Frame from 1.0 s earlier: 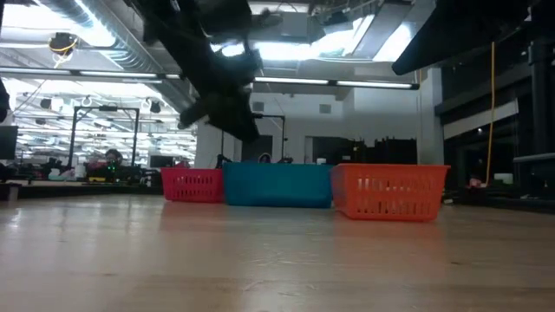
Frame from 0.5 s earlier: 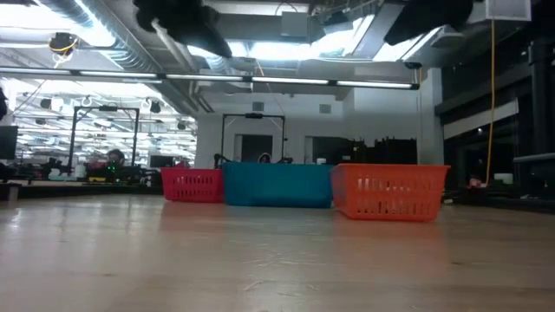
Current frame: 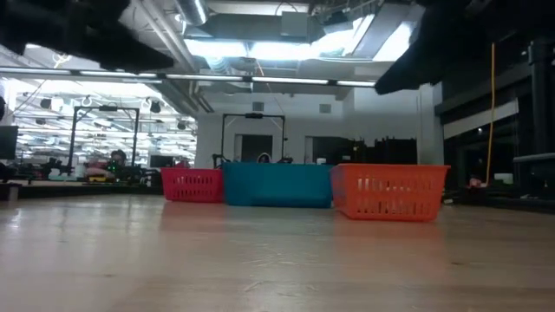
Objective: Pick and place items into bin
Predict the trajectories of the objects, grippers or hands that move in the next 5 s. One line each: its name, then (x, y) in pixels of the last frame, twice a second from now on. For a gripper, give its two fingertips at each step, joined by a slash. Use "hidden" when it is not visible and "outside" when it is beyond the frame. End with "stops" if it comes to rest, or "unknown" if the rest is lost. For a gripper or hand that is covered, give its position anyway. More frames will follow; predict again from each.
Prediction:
robot's left gripper: (175, 64)/(175, 64) (151, 73)/(151, 73) stops
robot's right gripper: (378, 90)/(378, 90) (359, 58)/(359, 58) (390, 25)/(390, 25) (421, 60)/(421, 60) (450, 60)/(450, 60) (461, 67)/(461, 67) stops

